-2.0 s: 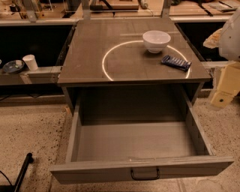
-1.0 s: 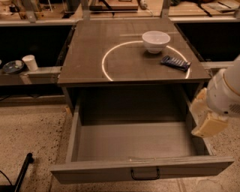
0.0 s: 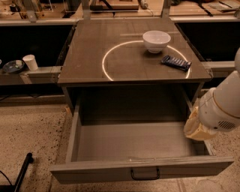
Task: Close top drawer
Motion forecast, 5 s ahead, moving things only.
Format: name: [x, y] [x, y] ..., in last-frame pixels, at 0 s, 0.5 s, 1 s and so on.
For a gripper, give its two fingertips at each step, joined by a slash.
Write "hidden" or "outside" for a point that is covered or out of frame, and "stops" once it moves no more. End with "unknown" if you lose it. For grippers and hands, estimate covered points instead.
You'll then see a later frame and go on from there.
grey top drawer: [136, 133] [136, 133] [136, 133] [136, 133] [136, 133] [136, 128] [135, 123] [134, 116] [134, 113] [134, 112] [133, 108]
robot gripper with tan fingers: [185, 131]/[186, 136] [183, 152]/[185, 158] [194, 174]/[196, 180] [193, 188]/[195, 190] [184, 190]/[185, 190] [174, 178]/[175, 180] [164, 164]/[165, 168] [161, 157]/[162, 162] [158, 152]/[160, 157] [158, 149]/[159, 153] [158, 143]/[160, 147]

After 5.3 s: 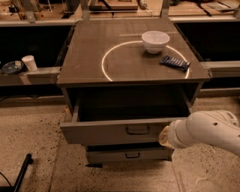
grey top drawer: [132, 106] [133, 105] [132, 102] [132, 102] [132, 102] [132, 98] [132, 92] [131, 92] stops
robot gripper with tan fingers: [159, 139]/[160, 143] [159, 136]/[160, 139] [159, 133]/[160, 137] [159, 133]/[160, 137] [159, 133]/[160, 137] [162, 122]/[160, 151] [165, 112]/[161, 157] [159, 115]/[157, 148] [152, 118]/[153, 140] [148, 119]/[151, 138] [148, 118]/[155, 145]

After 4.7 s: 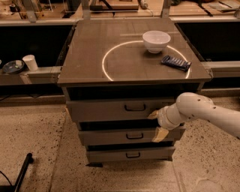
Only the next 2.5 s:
robot gripper with tan fingers: [148, 118]/[152, 141] [148, 118]/[155, 146] [149, 118]/[155, 147] [149, 117]/[156, 148] [149, 117]/[156, 149] [150, 120]/[153, 140]

